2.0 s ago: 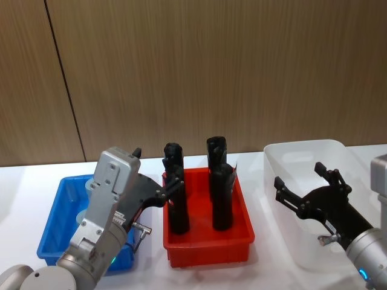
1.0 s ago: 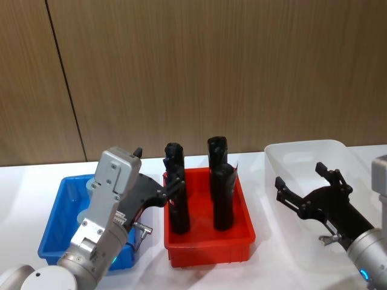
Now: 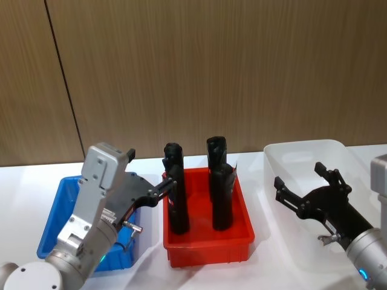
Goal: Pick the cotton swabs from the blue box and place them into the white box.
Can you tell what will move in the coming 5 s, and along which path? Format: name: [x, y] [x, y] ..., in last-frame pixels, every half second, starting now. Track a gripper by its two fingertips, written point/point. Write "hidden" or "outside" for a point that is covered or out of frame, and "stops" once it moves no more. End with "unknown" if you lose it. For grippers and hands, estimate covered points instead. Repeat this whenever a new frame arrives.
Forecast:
robot's left gripper: [133, 155]/[172, 173] [120, 159]/[160, 174] [113, 162]/[153, 176] [100, 169]/[139, 180] [84, 176]/[123, 185] [73, 188]/[112, 195] [79, 196]/[115, 200] [71, 203]/[108, 205] [54, 213]/[93, 213] [56, 218]/[92, 217] [66, 220]/[101, 220]

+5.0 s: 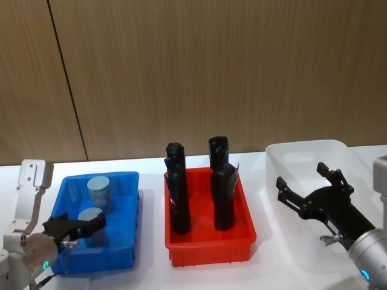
cotton swab jar with blue lid: [93, 228] [93, 228] [93, 228] [92, 226] [93, 214] [108, 196] [129, 189] [154, 194] [171, 199] [176, 199] [176, 197]
robot's left gripper: [66, 220]/[101, 220] [72, 220]/[105, 221] [78, 220]/[106, 222] [80, 220]/[103, 221] [78, 205]/[102, 208] [93, 182]/[117, 189] [115, 176]/[137, 186] [143, 180]/[161, 193] [164, 185]/[179, 201] [167, 182]/[181, 199] [167, 181]/[181, 197]

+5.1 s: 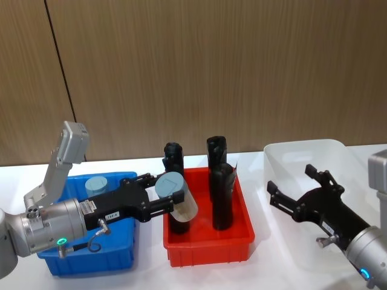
robot's right gripper: [270, 183]/[307, 167] [252, 197]/[284, 176] [229, 216]/[254, 189] [207, 219]/[231, 192] [195, 219]/[219, 191] [186, 219]/[210, 189] [176, 218]/[200, 188] [169, 220]/[192, 189] [164, 218]/[188, 187] [162, 218]/[184, 188] [161, 215]/[176, 194]

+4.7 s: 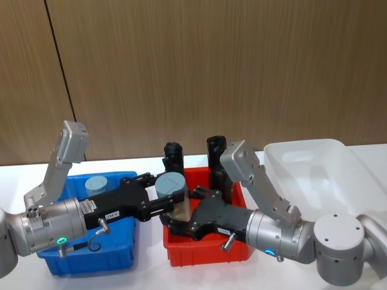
cotton swab jar with blue lid: [173, 198] [169, 199] [167, 200] [196, 194] [225, 188] [256, 180] [290, 169] [312, 186] [325, 223] [330, 237] [330, 237]
robot's left gripper: [167, 180]/[181, 196] [165, 178]/[183, 199] [163, 177]/[184, 201] [163, 177]/[184, 201] [163, 177]/[184, 201] [163, 177]/[184, 201] [163, 177]/[184, 201] [163, 177]/[184, 201] [163, 177]/[184, 201] [163, 176]/[187, 200] [160, 172]/[188, 195]
robot's right gripper: [161, 216]/[181, 191] [159, 215]/[174, 194] [159, 216]/[174, 195] [179, 210]/[195, 190] [212, 202]/[228, 185] [251, 187]/[269, 173] [285, 175]/[304, 163] [299, 178]/[324, 163] [300, 179]/[329, 161] [290, 180]/[322, 162] [280, 180]/[315, 164]

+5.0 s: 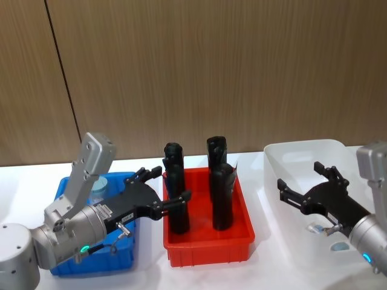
robot's left gripper: [160, 172]/[188, 195] [156, 167]/[188, 189] [149, 161]/[184, 181] [141, 155]/[180, 173] stops
robot's right gripper: [280, 180]/[315, 164] [278, 179]/[317, 164] [278, 178]/[317, 164] [278, 178]/[317, 164] [278, 178]/[317, 164] [274, 183]/[311, 168] [258, 194]/[292, 177] [242, 202]/[272, 183] [232, 201]/[261, 183] [229, 197]/[257, 181] [221, 194]/[249, 178]

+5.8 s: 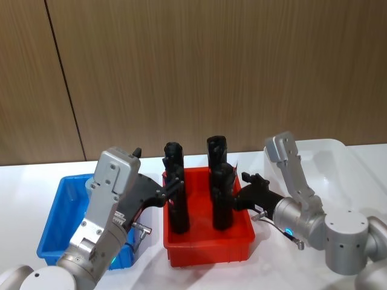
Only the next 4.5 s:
black garbage bag roll: [223, 196] [223, 196] [223, 196] [224, 194] [227, 183] [232, 163] [259, 137] [297, 127] [324, 136] [336, 176]
robot's right gripper: [214, 189]/[242, 174] [213, 184]/[241, 170] [210, 183]/[236, 170] [214, 179]/[229, 171] [215, 170]/[230, 163] [225, 145]/[241, 138] [253, 120]/[270, 113] [293, 110]/[311, 104] [318, 116]/[338, 110] [310, 132]/[343, 120]

